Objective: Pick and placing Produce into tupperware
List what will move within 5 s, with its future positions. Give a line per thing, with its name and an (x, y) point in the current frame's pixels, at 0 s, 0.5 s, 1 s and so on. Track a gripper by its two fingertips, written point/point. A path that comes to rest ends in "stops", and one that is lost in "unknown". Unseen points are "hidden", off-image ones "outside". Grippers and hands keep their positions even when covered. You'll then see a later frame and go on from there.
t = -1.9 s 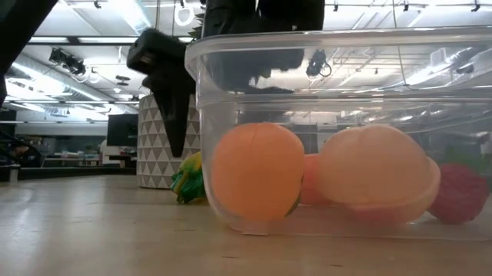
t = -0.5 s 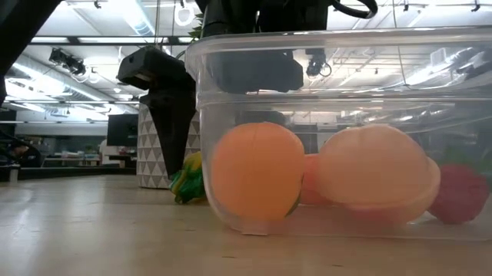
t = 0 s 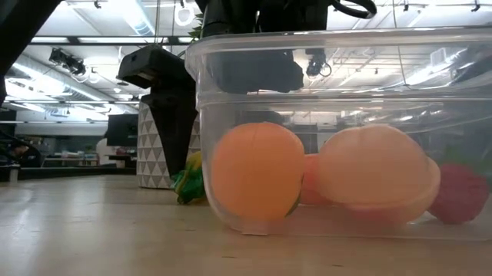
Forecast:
yellow toy pineapple with green leaves: (198, 178) (187, 175) (179, 160) (202, 126) (225, 92) (242, 62) (245, 48) hidden (366, 9) (367, 32) (368, 55)
robot's left gripper: (225, 180)/(178, 173) (211, 178)/(165, 169) (204, 166)/(159, 154) (252, 103)/(216, 91) (246, 94)/(209, 81) (247, 85)/(204, 79) (285, 33)/(251, 23) outside (373, 36)/(356, 7) (365, 80)/(344, 65) (377, 71)/(339, 64)

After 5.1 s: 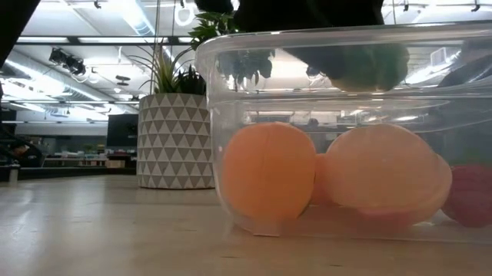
yellow toy pineapple with green leaves: (368, 60) (363, 61) (302, 92) (287, 94) (293, 94) (288, 120) (296, 126) (305, 131) (312, 136) stops
robot's left gripper: (381, 68)/(335, 69) (385, 63)/(319, 82) (336, 91)/(265, 99) (322, 98)/(249, 104) (325, 97)/(255, 102) (335, 95)/(253, 100) (357, 41)/(300, 47) outside outside outside outside

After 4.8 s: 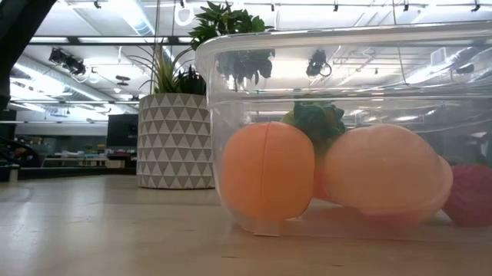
robot's left gripper: outside outside outside outside outside outside (134, 16)/(134, 16) (128, 45)/(127, 45) (126, 19)/(126, 19) (122, 38)/(122, 38) (120, 59)/(120, 59)
robot's right gripper: outside outside outside outside (349, 5)/(349, 5) (358, 2)/(358, 2) (357, 2)/(357, 2) (356, 2)/(356, 2) outside stops

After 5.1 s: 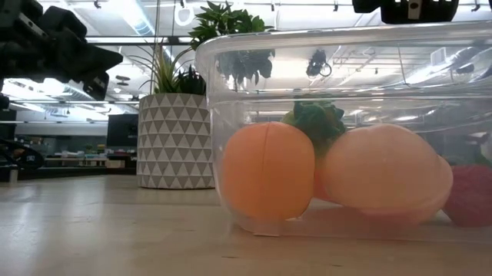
robot's left gripper: (120, 61)/(120, 61) (122, 59)/(120, 56) (122, 53)/(120, 51) stops
robot's right gripper: outside outside outside outside outside outside outside outside outside (384, 9)/(384, 9) (382, 15)/(382, 15)

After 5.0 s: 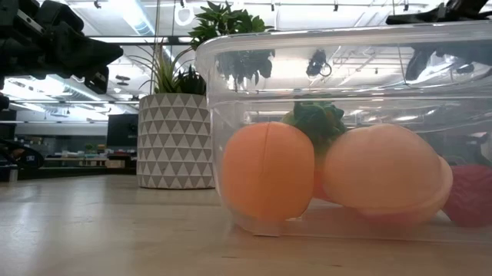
robot's right gripper: (382, 15)/(382, 15) (372, 46)/(372, 46) (378, 53)/(378, 53) (392, 46)/(392, 46) (398, 48)/(398, 48) (379, 61)/(379, 61) (382, 40)/(382, 40) (384, 52)/(384, 52) (386, 55)/(385, 56) stops

